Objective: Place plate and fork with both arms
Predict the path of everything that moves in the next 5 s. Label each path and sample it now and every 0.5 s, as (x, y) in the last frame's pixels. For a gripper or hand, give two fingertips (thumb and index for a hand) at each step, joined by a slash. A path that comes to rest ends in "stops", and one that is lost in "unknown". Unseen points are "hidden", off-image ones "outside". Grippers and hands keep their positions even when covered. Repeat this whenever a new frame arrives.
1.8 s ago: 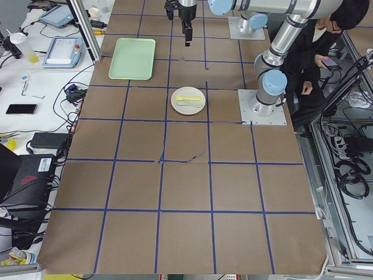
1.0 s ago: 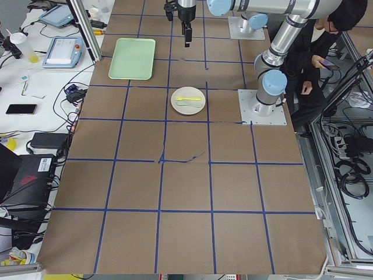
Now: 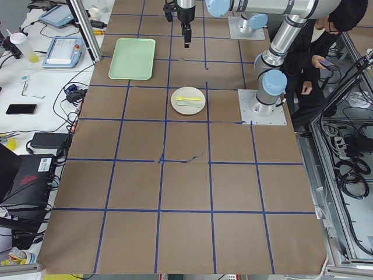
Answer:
white round plate: (188, 100) (188, 100) (188, 100) (188, 100) (188, 100) (185, 99) (182, 98) (166, 83) hidden hidden hidden
yellow plastic fork: (188, 99) (188, 99) (188, 99) (188, 99) (188, 99) (185, 98) (182, 96) (166, 82) hidden hidden hidden
pale green spoon: (188, 104) (188, 104) (188, 104) (188, 104) (188, 104) (185, 103) (182, 102) (166, 87) hidden hidden hidden
robot's left gripper: (187, 48)/(184, 36) (186, 48)/(184, 37) (184, 66)/(182, 55) (183, 104)/(183, 92) (186, 118)/(186, 108) (186, 118)/(187, 113) (181, 111)/(181, 110) (166, 97)/(166, 97) (147, 80)/(147, 79) (136, 69)/(136, 69) (132, 66)/(132, 65)

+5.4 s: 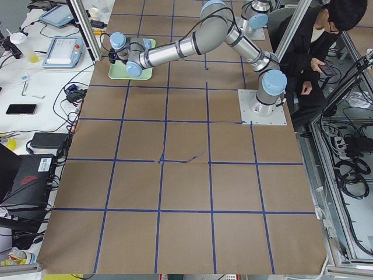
human hand on the left: (302, 92)/(305, 94) (302, 92)/(305, 94) (302, 92)/(305, 94) (302, 92)/(305, 94) (302, 92)/(305, 94) (302, 92)/(305, 94) (302, 92)/(305, 94) (303, 91)/(306, 94) (309, 82)/(310, 87) (316, 72)/(314, 80) (320, 68)/(316, 77)
human hand on the right: (324, 63)/(322, 72) (324, 63)/(322, 72) (324, 63)/(322, 72) (323, 64)/(322, 72) (323, 64)/(322, 72) (323, 63)/(322, 72) (323, 63)/(321, 72) (324, 61)/(323, 70) (340, 43)/(341, 47) (356, 25)/(359, 24) (367, 13)/(372, 9)
robot's left gripper: (132, 68)/(132, 68) (132, 68)/(133, 59) (150, 69)/(150, 56) (174, 56)/(173, 44) (179, 50)/(179, 38) stops
robot's right gripper: outside outside outside outside outside (165, 14)/(165, 5) (145, 39)/(146, 31) (137, 52)/(139, 45) (138, 54)/(138, 49) stops

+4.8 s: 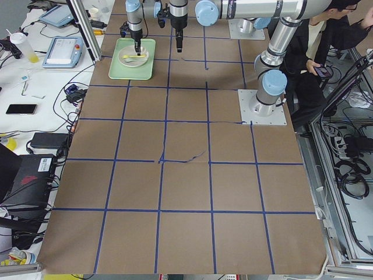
yellow plastic fork: (133, 56) (133, 56) (134, 56) (135, 55) (133, 47) (131, 38) (135, 40) (136, 41) (137, 42) stops
human hand on the left: (321, 65)/(317, 75) (318, 73)/(313, 83) (315, 81)/(310, 90) (317, 81)/(311, 90) (319, 83)/(313, 93) (322, 86)/(315, 96) (323, 79)/(318, 90) (323, 76)/(318, 87) (322, 74)/(318, 85) (321, 71)/(318, 83) (323, 70)/(319, 82)
robot's right gripper: (139, 55)/(140, 51) (138, 54)/(139, 51) (139, 56)/(139, 53) (141, 56)/(141, 54) (139, 52)/(140, 50) (138, 40)/(138, 38) (142, 41)/(142, 39) (143, 43)/(144, 41) (148, 33)/(149, 26) (172, 14)/(173, 5) outside

